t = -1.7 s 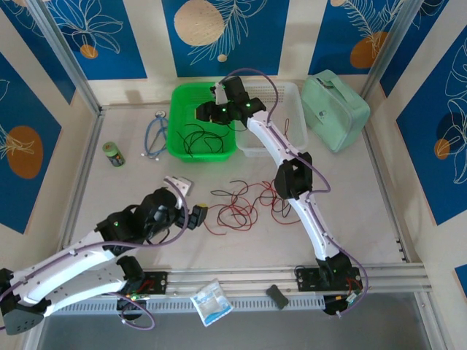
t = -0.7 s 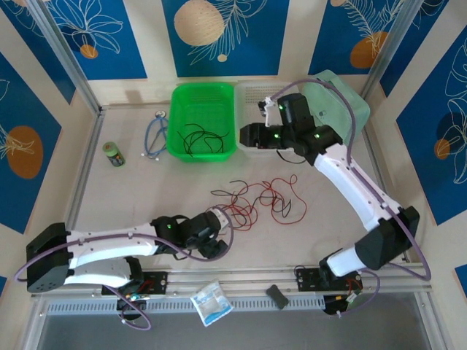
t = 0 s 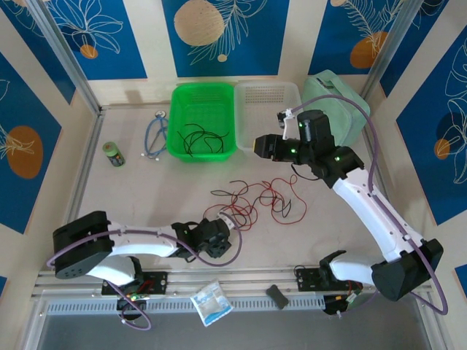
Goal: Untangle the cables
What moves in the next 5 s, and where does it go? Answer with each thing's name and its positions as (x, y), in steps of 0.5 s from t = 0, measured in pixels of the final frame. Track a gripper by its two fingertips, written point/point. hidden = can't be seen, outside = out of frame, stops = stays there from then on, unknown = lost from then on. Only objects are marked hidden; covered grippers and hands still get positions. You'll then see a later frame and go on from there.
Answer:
red cable: (228, 211) (229, 211) (229, 209) (230, 207) (232, 205) (233, 205) (232, 206) (227, 212) (223, 217) (219, 222) (219, 222)
robot's left gripper: (212, 227)/(225, 242) (219, 229)/(221, 230) (220, 214)/(220, 214) (217, 196)/(218, 196) (223, 182)/(224, 183) (228, 185)/(230, 186) (231, 185)/(232, 186) (230, 185)/(232, 187) (224, 185)/(229, 189) (175, 218)/(193, 219) (207, 211)/(215, 211)
robot's right gripper: (255, 145)/(265, 145) (259, 146)/(268, 147) (260, 148)/(270, 150) (260, 164)/(269, 164) (250, 186)/(256, 184) (229, 178)/(236, 179) (229, 197)/(237, 195) (231, 201)/(238, 197) (230, 204)/(237, 200) (234, 193)/(243, 188) (250, 194)/(260, 191)

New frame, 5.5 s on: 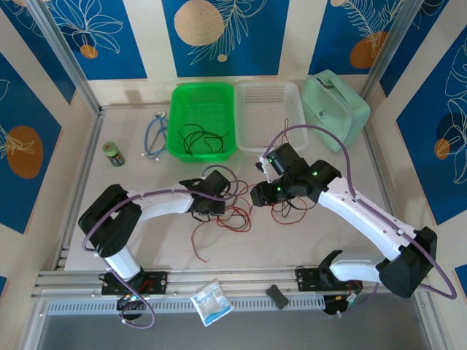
red cable: (219, 222) (219, 222) (219, 220) (217, 218) (216, 213) (215, 208) (215, 202) (218, 191) (210, 153) (200, 140) (219, 147)
red cable: (236, 217) (236, 217) (236, 217) (236, 217) (236, 220) (237, 222) (238, 222) (239, 223) (241, 226) stops
robot's left gripper: (213, 208)/(219, 208) (216, 207)/(216, 207) (225, 189)/(225, 189) (221, 177)/(221, 177) (222, 166)/(222, 166) (222, 161)/(222, 161) (221, 156)/(221, 156) (216, 140)/(216, 140) (192, 100)/(192, 100) (184, 90)/(184, 90) (195, 86)/(195, 86)
robot's right gripper: (256, 198)/(265, 195) (255, 199)/(265, 197) (255, 203)/(264, 201) (253, 203)/(264, 202) (253, 207)/(265, 207) (241, 216)/(251, 207) (227, 215)/(235, 203) (231, 204)/(231, 203) (242, 211)/(242, 211) (239, 213)/(255, 209) (240, 207)/(257, 195)

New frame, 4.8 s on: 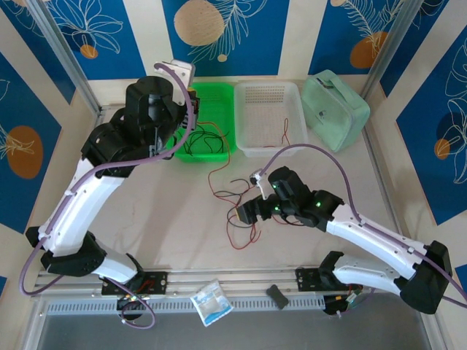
red cable: (217, 159) (222, 129) (289, 113) (280, 98) (279, 114) (270, 128) (266, 129) stops
red cable: (243, 227) (243, 227) (243, 227) (243, 227) (243, 227) (243, 227) (243, 227) (243, 227) (243, 227) (245, 224) (255, 213)
robot's left gripper: (189, 90)/(189, 90) (229, 72)/(229, 72) (260, 38)/(261, 39) (280, 40)/(281, 40) (270, 71)/(271, 72) (251, 102)/(271, 112) (242, 88)/(268, 101) (222, 99)/(251, 112) (200, 130)/(229, 140) (186, 163)/(214, 170) (195, 191)/(217, 197)
robot's right gripper: (240, 210)/(257, 198) (261, 201)/(281, 191) (273, 212)/(293, 209) (282, 215)/(302, 214) (282, 216)/(303, 216) (278, 219)/(298, 223) (259, 228)/(276, 231) (255, 233)/(267, 234) (257, 230)/(262, 231) (253, 221)/(254, 221) (261, 189)/(261, 189)

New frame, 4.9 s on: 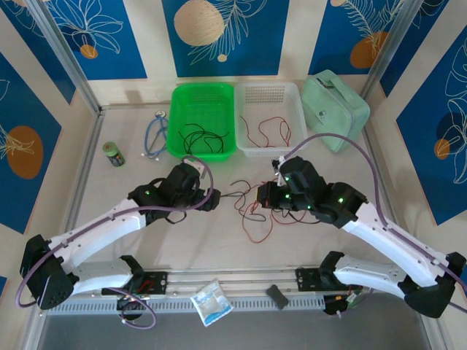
red cable: (255, 217) (256, 196) (257, 179) (256, 164) (260, 146) (260, 114) (260, 105) (262, 107) (266, 123) (268, 131) (269, 131)
robot's left gripper: (192, 188)/(215, 195) (218, 198)/(237, 207) (226, 189)/(246, 198) (231, 194)/(236, 196) (221, 198)/(226, 200) (216, 202)/(221, 204) (210, 202)/(219, 205) (200, 202)/(212, 206) (194, 205)/(207, 210) (202, 194)/(218, 199) (230, 196)/(240, 202)
robot's right gripper: (259, 194)/(259, 194) (264, 172)/(265, 172) (261, 157)/(261, 157) (269, 137)/(270, 137) (283, 118)/(283, 118) (287, 79)/(287, 79) (281, 54)/(281, 54) (263, 77)/(263, 77) (264, 114)/(264, 114) (257, 123)/(270, 125) (261, 114)/(281, 117)

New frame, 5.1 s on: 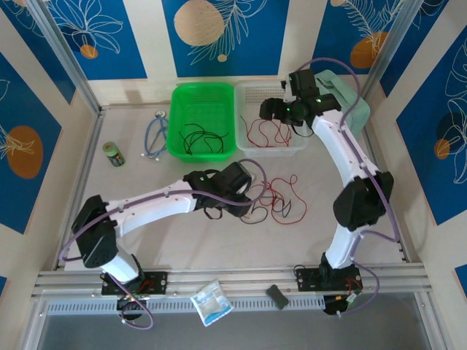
black cable: (244, 201) (244, 201) (244, 201) (244, 201) (244, 201) (244, 201) (248, 196) (252, 182) (250, 172) (249, 170) (239, 163)
robot's left gripper: (236, 200)/(245, 206) (249, 216)/(253, 220) (260, 209)/(264, 214) (259, 207)/(262, 211) (256, 205)/(261, 212) (257, 208)/(258, 209) (258, 195)/(258, 195) (256, 161)/(256, 161) (247, 142)/(247, 142) (248, 141)/(248, 141) (237, 132)/(237, 132)
robot's right gripper: (266, 113)/(286, 117) (292, 127)/(304, 130) (299, 140)/(311, 143) (299, 144)/(311, 146) (299, 144)/(310, 146) (300, 147)/(312, 149) (302, 152)/(313, 154) (295, 166)/(305, 168) (270, 189)/(282, 198) (256, 183)/(266, 198) (249, 180)/(249, 180)

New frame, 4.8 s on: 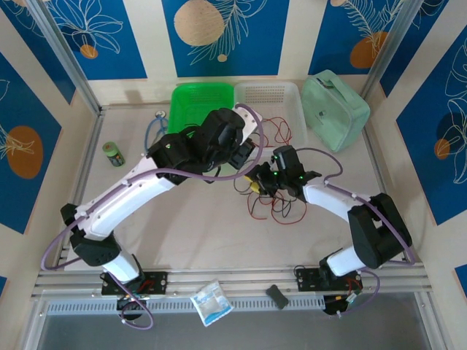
black cable: (247, 169) (227, 155) (216, 189) (233, 171) (239, 166) (242, 130) (236, 104) (225, 104) (210, 108) (203, 113) (203, 123)
red cable: (262, 199) (262, 199) (261, 196) (254, 186) (238, 206) (240, 195) (224, 168) (214, 168) stops
robot's left gripper: (246, 138)/(246, 138) (201, 119)/(202, 119) (148, 114)/(150, 115) (167, 129)/(176, 134) (196, 149)/(208, 157) (186, 156)/(201, 166) (198, 173)/(219, 187) (199, 174)/(225, 182) (159, 192)/(186, 191) (154, 197)/(179, 195) (156, 193)/(182, 192)
robot's right gripper: (246, 177)/(251, 184) (253, 181)/(253, 181) (253, 181)/(253, 181) (249, 153)/(250, 153) (245, 152)/(245, 152) (246, 94)/(246, 94) (241, 57)/(242, 57) (242, 53)/(243, 53) (225, 46)/(225, 46) (211, 57)/(211, 57) (210, 91)/(210, 91)

